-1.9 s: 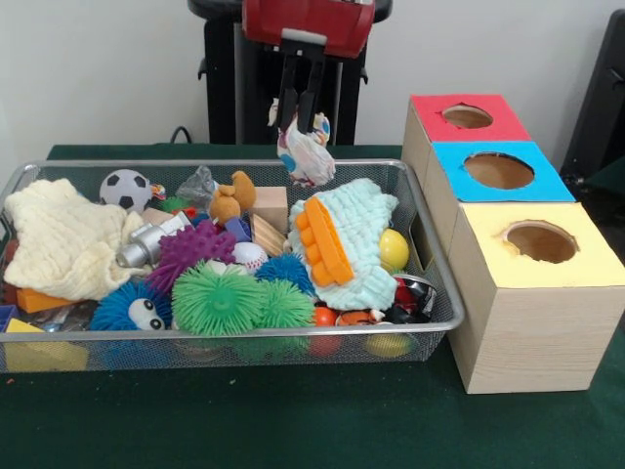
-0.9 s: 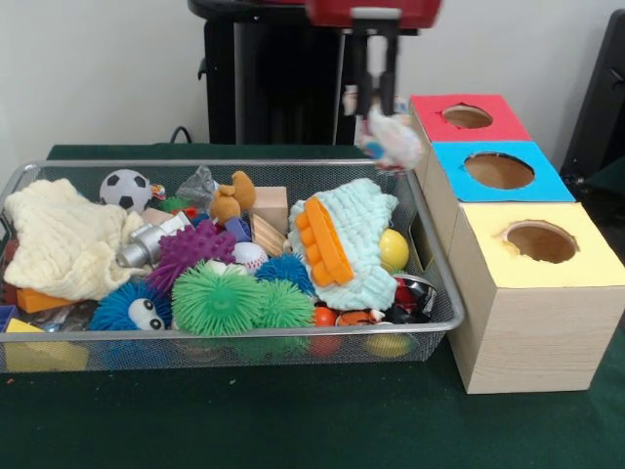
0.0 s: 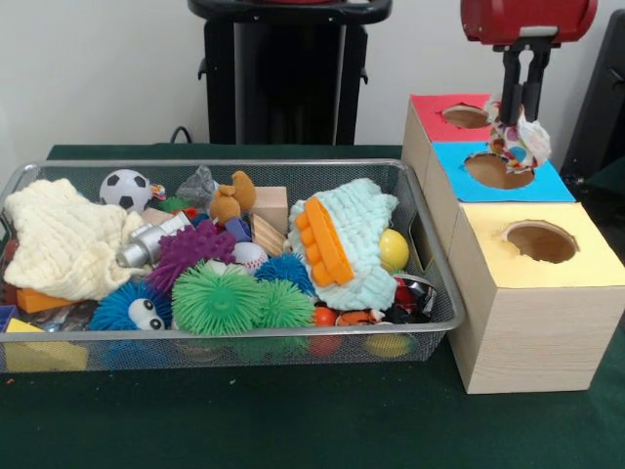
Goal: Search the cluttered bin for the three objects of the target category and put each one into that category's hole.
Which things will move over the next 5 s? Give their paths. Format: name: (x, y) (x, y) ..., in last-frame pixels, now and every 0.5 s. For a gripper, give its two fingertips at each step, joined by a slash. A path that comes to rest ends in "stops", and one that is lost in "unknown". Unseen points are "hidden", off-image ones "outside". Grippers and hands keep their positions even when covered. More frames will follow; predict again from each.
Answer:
crumpled polka-dot wrapper: (519, 139) (507, 155) (540, 160) (565, 170) (576, 179) (574, 181) (571, 185) (564, 193) (560, 200) (558, 206) (558, 210)
gripper: (517, 122)/(517, 122) (503, 139)/(503, 139) (537, 146)/(537, 146) (572, 153)/(572, 153) (576, 168)/(576, 168) (571, 167)/(571, 167) (568, 169)/(568, 169) (560, 182)/(560, 182) (555, 190)/(555, 190) (547, 200)/(547, 200) (552, 205)/(552, 205)

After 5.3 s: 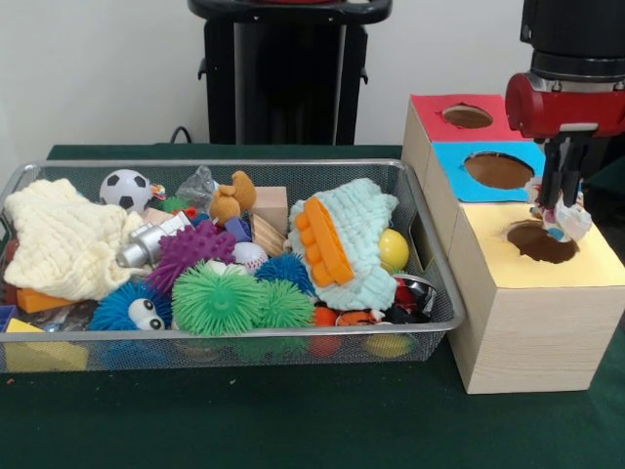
crumpled polka-dot wrapper: (560, 212) (560, 214) (556, 217) (562, 221) (584, 223) (604, 223) (604, 222) (595, 219) (566, 208) (547, 196) (535, 190)
gripper: (553, 206)/(553, 206) (552, 209)/(552, 209) (545, 214)/(545, 214) (552, 215)/(552, 215) (585, 212)/(585, 212) (607, 209)/(607, 209) (604, 210)/(604, 210) (592, 205)/(592, 205) (551, 188)/(551, 188) (535, 177)/(535, 177) (519, 175)/(519, 175)

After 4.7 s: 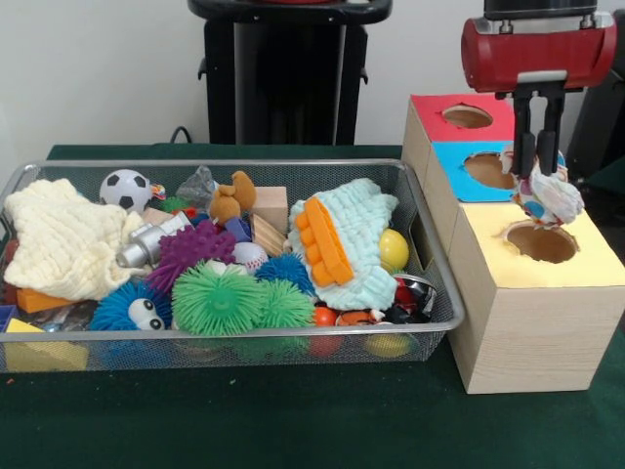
crumpled polka-dot wrapper: (545, 191) (531, 189) (538, 193) (560, 201) (569, 203) (593, 199) (595, 201) (543, 212) (527, 215) (536, 213) (539, 213)
gripper: (529, 175)/(529, 175) (513, 176)/(513, 176) (525, 184)/(525, 184) (549, 192)/(549, 192) (559, 193)/(559, 193) (593, 185)/(593, 185) (597, 186)/(597, 186) (524, 203)/(524, 203) (508, 204)/(508, 204) (525, 201)/(525, 201) (525, 201)/(525, 201)

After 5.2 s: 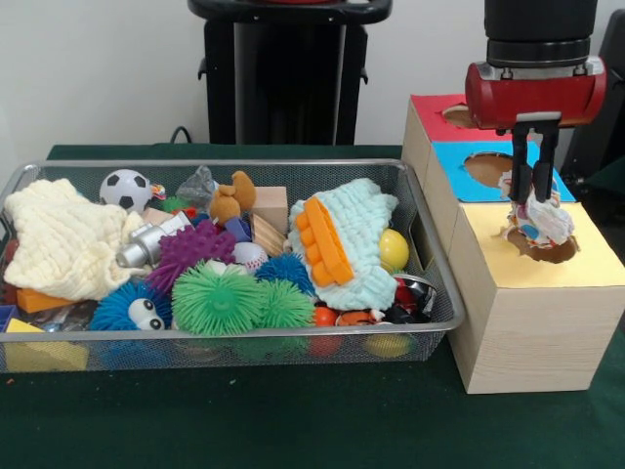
crumpled polka-dot wrapper: (539, 213) (539, 213) (535, 216) (532, 224) (536, 234) hidden hidden hidden hidden hidden hidden
gripper: (525, 201)/(525, 201) (525, 201)/(525, 201) (525, 201)/(525, 201) (548, 200)/(502, 203) (548, 200)/(502, 203) (557, 196)/(510, 199) (511, 184)/(461, 188) (385, 190)/(335, 193) (402, 180)/(354, 185) (409, 143)/(365, 150) (394, 114)/(355, 123)

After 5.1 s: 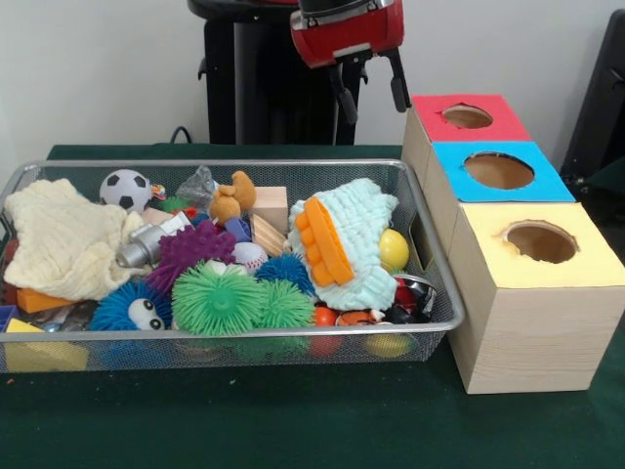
gripper: (393, 113)/(354, 122) (395, 114)/(357, 125) (371, 147)/(334, 157) (313, 165)/(276, 174) (274, 161)/(236, 170) (249, 168)/(209, 177) (203, 201)/(163, 208) (165, 245)/(127, 252) (165, 273)/(128, 279) (160, 281)/(123, 288) (159, 283)/(121, 290)

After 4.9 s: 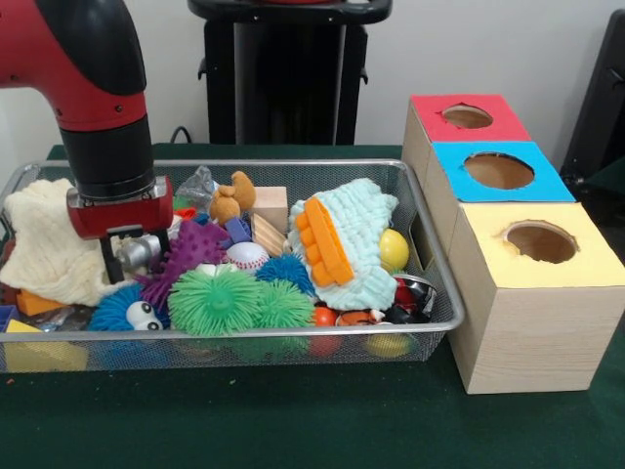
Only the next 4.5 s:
cream cloth: (66, 245) (68, 242) (70, 241) (102, 230) (209, 195) (255, 180) (254, 172) (224, 182) (206, 186) (210, 189)
purple spiky toy: (186, 261) (183, 262) (184, 261) (212, 247) (226, 249) stops
gripper: (159, 282)/(121, 289) (145, 287)/(142, 288) (147, 285)/(147, 285) (209, 216)/(209, 216) (328, 138)/(328, 138) (343, 103)/(343, 103) (331, 89)/(331, 89) (224, 105)/(224, 105) (190, 123)/(190, 123) (221, 129)/(221, 129)

